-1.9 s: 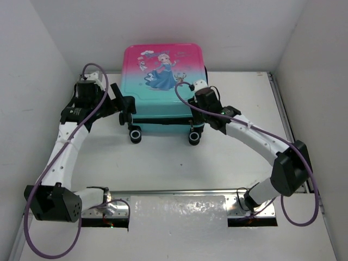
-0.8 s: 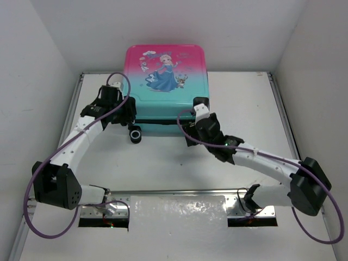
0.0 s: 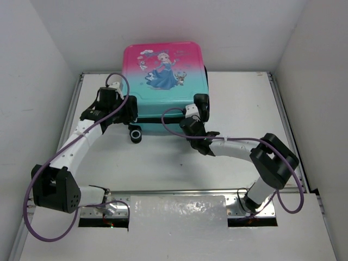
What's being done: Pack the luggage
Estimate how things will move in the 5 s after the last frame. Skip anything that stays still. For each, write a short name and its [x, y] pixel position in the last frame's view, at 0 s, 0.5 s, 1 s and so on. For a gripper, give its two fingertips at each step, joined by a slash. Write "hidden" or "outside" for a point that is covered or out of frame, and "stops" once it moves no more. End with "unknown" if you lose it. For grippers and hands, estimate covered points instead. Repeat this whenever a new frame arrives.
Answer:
pink and teal suitcase: [164, 90] [166, 90] [166, 90] [167, 90] [170, 92] [172, 92] [172, 92] [172, 92] [171, 91] [171, 91] [170, 88]
robot's left gripper: [129, 117]/[137, 116] [133, 118]/[141, 116] [134, 118]/[142, 116] [135, 119]/[143, 117] [139, 123]/[147, 121] [140, 123]/[147, 121] [140, 123]/[147, 121] [140, 122]/[147, 120] [140, 122]/[148, 120] [141, 121]/[148, 119] [139, 120]/[145, 116]
robot's right gripper: [191, 129]/[198, 127] [185, 123]/[204, 118] [196, 115]/[215, 109] [203, 115]/[211, 113] [208, 118]/[217, 116] [201, 120]/[222, 115] [201, 142]/[208, 139] [194, 130]/[202, 129] [196, 123]/[198, 122] [205, 122]/[205, 122] [215, 115]/[216, 115]

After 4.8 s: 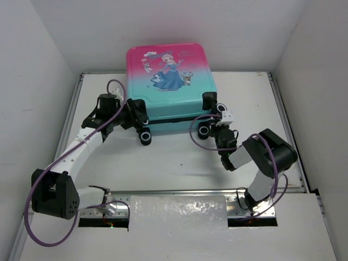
pink and teal suitcase: [171, 90] [169, 86] [168, 84] [160, 85] [149, 86] [148, 87] [147, 85] [145, 83] [144, 81] [144, 84] [146, 90]
robot's left gripper: [139, 121]/[146, 117] [139, 117]/[146, 113] [137, 113]/[145, 110] [123, 82]/[146, 79] [163, 118]/[183, 126] [165, 118]/[174, 121] [165, 117]/[174, 120] [148, 138]/[149, 138] [164, 102]/[185, 106] [171, 114]/[180, 116] [165, 132]/[174, 135]
robot's right gripper: [214, 120]/[214, 120] [218, 105]/[218, 105] [208, 81]/[208, 81] [201, 93]/[201, 93] [187, 106]/[187, 106] [186, 107]/[186, 107] [191, 93]/[192, 93] [195, 84]/[196, 84] [190, 104]/[204, 101] [213, 115]/[229, 117] [217, 125]/[234, 125]

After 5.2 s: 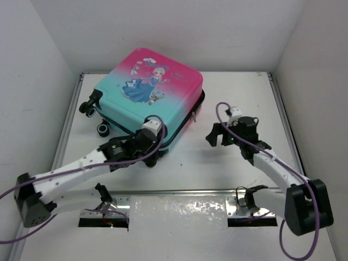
pink and teal suitcase: [148, 102] [146, 107] [145, 108] [146, 106] [147, 105] [149, 100] [149, 91] [139, 89] [131, 88] stops
robot's left gripper: [146, 148]/[156, 152] [136, 153]/[146, 158] [142, 151]/[150, 156] [147, 149]/[155, 154] [149, 148]/[157, 153] [155, 144]/[163, 149] [155, 134]/[164, 138] [125, 130]/[144, 135] [97, 104]/[120, 95] [103, 110]/[123, 97] [81, 122]/[87, 101]
robot's right gripper: [206, 137]/[222, 134] [190, 139]/[200, 132] [187, 124]/[190, 121] [192, 117]/[193, 117] [186, 132]/[186, 132] [207, 101]/[208, 101] [207, 81]/[207, 81] [194, 83]/[195, 82] [153, 124]/[153, 123] [171, 105]/[186, 100] [189, 58]/[202, 62]

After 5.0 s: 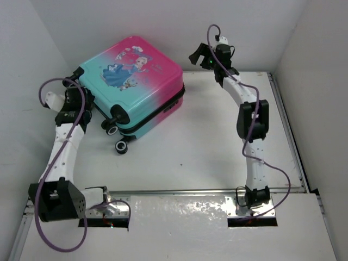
pink and teal suitcase: [131, 88] [131, 87] [150, 93] [159, 100] [159, 102] [159, 102] [160, 102] [162, 101] [167, 98] [172, 91] [170, 83]
robot's left gripper: [78, 120]/[86, 99] [90, 131]/[99, 115] [100, 101]/[114, 92] [112, 100]/[126, 91] [72, 91]/[82, 71] [101, 110]/[110, 93] [107, 106]/[111, 97] [109, 102]/[113, 94] [114, 100]/[118, 92] [117, 94]/[120, 86] [118, 91]/[122, 82]
robot's right gripper: [190, 58]/[204, 62] [173, 71]/[184, 74] [185, 98]/[197, 98] [199, 122]/[216, 121] [200, 132]/[219, 129] [193, 154]/[207, 144] [179, 156]/[190, 146] [186, 148]/[187, 147] [206, 132]/[207, 132] [218, 103]/[219, 103] [217, 78]/[217, 78]

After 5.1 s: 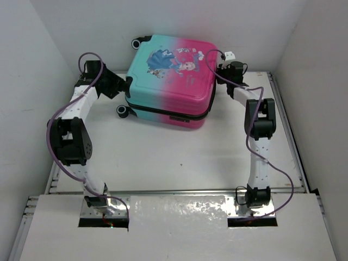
pink and teal suitcase: [170, 82] [170, 82] [170, 82] [150, 93] [131, 91] stops
robot's left gripper: [117, 91]/[122, 83] [107, 90]/[120, 76] [96, 93]/[112, 79] [87, 112]/[105, 98] [87, 123]/[103, 108] [103, 139]/[118, 127] [115, 144]/[130, 133] [133, 142]/[144, 128] [133, 138]/[137, 128] [135, 132]/[137, 128] [136, 132]/[137, 129]
robot's right gripper: [217, 75]/[218, 75] [214, 84]/[221, 86] [211, 96]/[213, 96] [159, 138]/[176, 139] [179, 128]/[196, 125] [158, 131]/[167, 126] [158, 125]/[159, 124] [171, 124]/[171, 124] [171, 125]/[172, 124] [169, 124]/[170, 124] [193, 111]/[193, 111]

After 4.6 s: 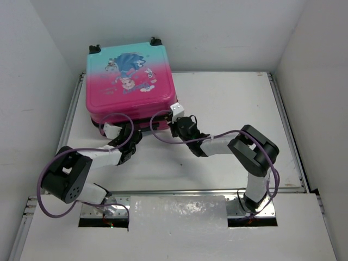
pink and teal suitcase: [132, 90] [132, 88] [133, 87] [134, 86] [134, 86] [134, 86] [136, 86] [137, 85] stops
robot's left gripper: [136, 132]/[137, 129] [136, 132]/[137, 128] [138, 131]/[139, 127] [138, 129]/[139, 126] [138, 129]/[139, 125] [138, 129]/[139, 126] [139, 128]/[140, 125] [139, 127]/[140, 124] [139, 127]/[141, 124] stops
robot's right gripper: [170, 122]/[171, 122] [185, 113]/[189, 111] [158, 129]/[168, 121] [165, 124]/[170, 122] [166, 123]/[171, 121] [159, 122]/[164, 121] [161, 122]/[166, 120] [160, 120]/[177, 116] [168, 121]/[171, 120] [171, 120]/[172, 120] [189, 108]/[189, 108]

